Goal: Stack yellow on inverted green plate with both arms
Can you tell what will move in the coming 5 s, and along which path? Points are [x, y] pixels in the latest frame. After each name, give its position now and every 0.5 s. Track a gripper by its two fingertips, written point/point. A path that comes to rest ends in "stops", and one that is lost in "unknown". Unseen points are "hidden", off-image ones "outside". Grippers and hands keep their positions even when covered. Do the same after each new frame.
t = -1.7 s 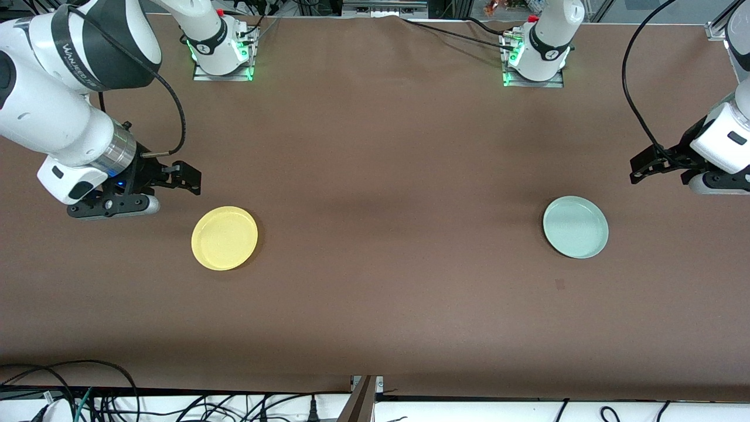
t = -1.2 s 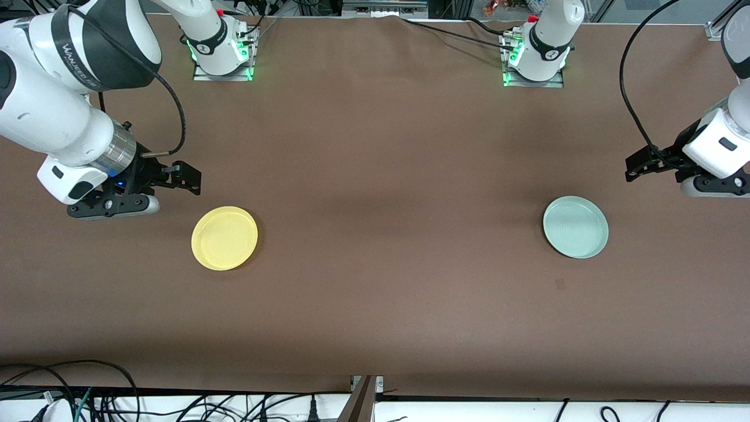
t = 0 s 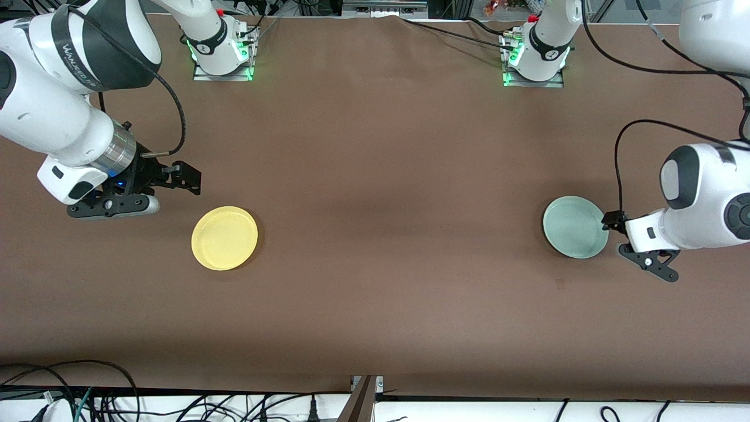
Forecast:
green plate: [575, 226] [575, 226] [575, 226] [575, 226] [582, 243] [540, 239] [476, 222] [429, 202] [407, 191] [400, 186] [382, 183]
robot's left gripper: [606, 226]/[639, 245] [592, 230]/[620, 250] [591, 235]/[611, 251] [600, 244]/[602, 245] [620, 264]/[621, 265] [581, 258]/[582, 258] [507, 226]/[508, 227] [440, 189]/[441, 189] [425, 176]/[426, 175] [413, 167]/[414, 167] [358, 156]/[370, 155]

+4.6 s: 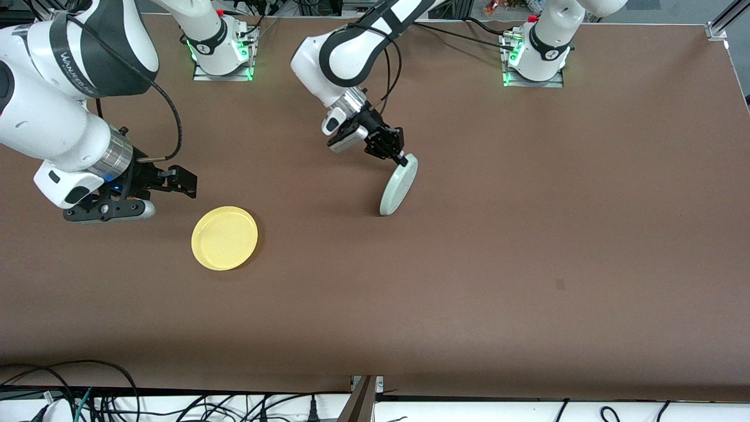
green plate: [398, 185] [377, 184] [368, 186] [371, 190] stops
yellow plate: [224, 238] [224, 238] [224, 238] [224, 238] [224, 238] [224, 238] [224, 238] [224, 238] [224, 238] [230, 245] [248, 257]
robot's left gripper: [406, 165]/[407, 164] [352, 158]/[369, 156] [335, 177]/[365, 174] [359, 207]/[391, 201] [446, 236]/[486, 232] [543, 220]/[589, 223] [611, 185]/[662, 185] [619, 160]/[664, 162] [611, 159]/[657, 162] [611, 159]/[657, 162] [599, 156]/[645, 162]
robot's right gripper: [150, 198]/[192, 194] [148, 198]/[190, 195] [148, 198]/[190, 195] [146, 199]/[189, 195] [146, 199]/[188, 196] [131, 227]/[170, 224] [157, 243]/[191, 241] [175, 233]/[206, 231] [183, 239]/[202, 238] [194, 243]/[197, 244] [217, 249]/[217, 249]

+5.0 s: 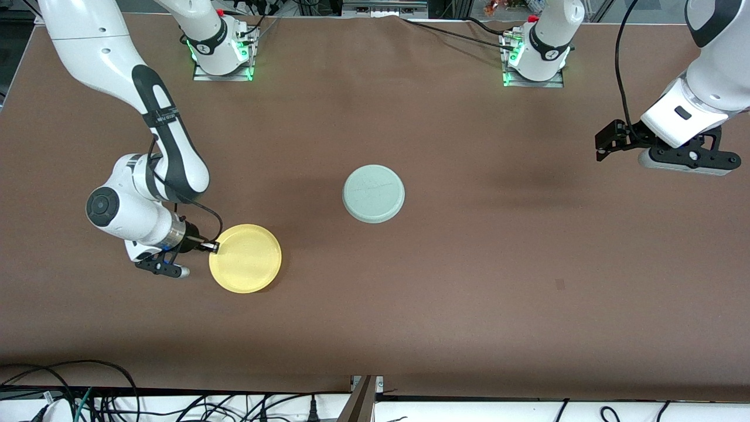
yellow plate: [245, 258] [293, 245] [360, 201] [378, 187] [380, 190] [377, 188] stops
robot's left gripper: [600, 156]/[646, 162] [599, 154]/[646, 160] [599, 154]/[645, 159] [599, 153]/[646, 159] [600, 153]/[646, 158] [599, 151]/[646, 157] [599, 150]/[645, 155] [598, 145]/[644, 151] [596, 142]/[642, 148] stops
robot's right gripper: [215, 250]/[216, 250] [263, 232]/[264, 232] [330, 189]/[331, 189] [350, 174]/[351, 175] [352, 180]/[353, 180] [350, 179]/[351, 179] [347, 175]/[348, 175] [334, 179]/[347, 184] [311, 179]/[335, 189] [247, 172]/[277, 185] [157, 159]/[193, 176]

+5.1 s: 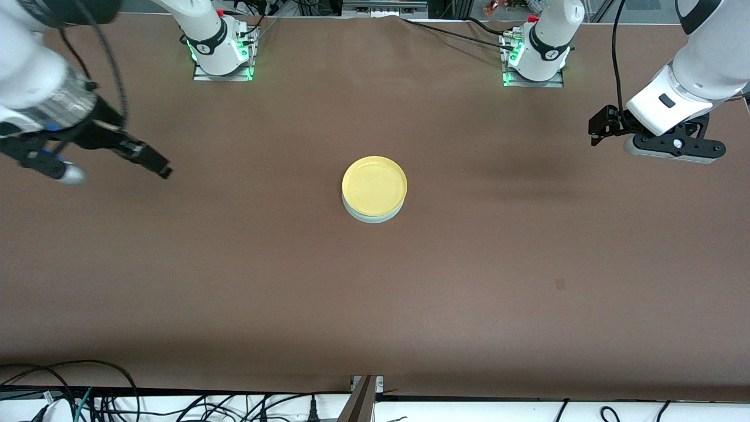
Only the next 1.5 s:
robot's right gripper: [133, 157]/[169, 175] [79, 152]/[120, 164] [93, 151]/[137, 152] [88, 135]/[133, 133]

